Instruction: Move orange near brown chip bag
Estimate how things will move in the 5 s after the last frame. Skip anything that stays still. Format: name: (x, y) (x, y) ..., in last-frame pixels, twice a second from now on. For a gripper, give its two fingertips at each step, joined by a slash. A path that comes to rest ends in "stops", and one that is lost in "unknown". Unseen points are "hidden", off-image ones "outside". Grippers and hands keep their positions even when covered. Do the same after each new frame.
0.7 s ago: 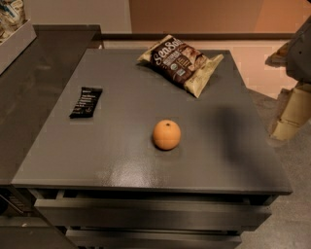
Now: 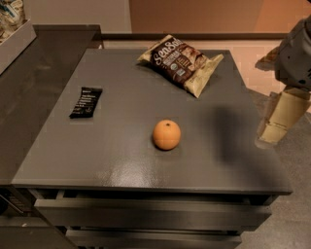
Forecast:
orange: (167, 135) (167, 135) (167, 135) (167, 135) (167, 135) (167, 135) (168, 138) (171, 123) (173, 106) (174, 91) (178, 89)
robot gripper: (263, 145)/(257, 66) (225, 154)/(222, 79) (192, 162)/(190, 92) (176, 166)/(174, 97) (166, 166)/(164, 103) (161, 161)/(160, 111) (162, 151)/(161, 123) (164, 134)/(164, 108) (165, 115)/(167, 91) (166, 99)/(170, 78) (169, 95)/(173, 75)

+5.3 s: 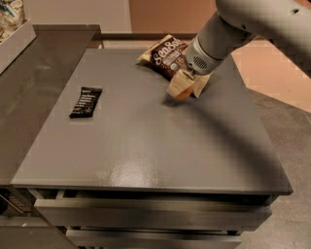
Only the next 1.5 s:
robot gripper: (172, 94)/(176, 75) (170, 100)/(176, 71) (169, 105)/(176, 67) (168, 108)/(176, 65)

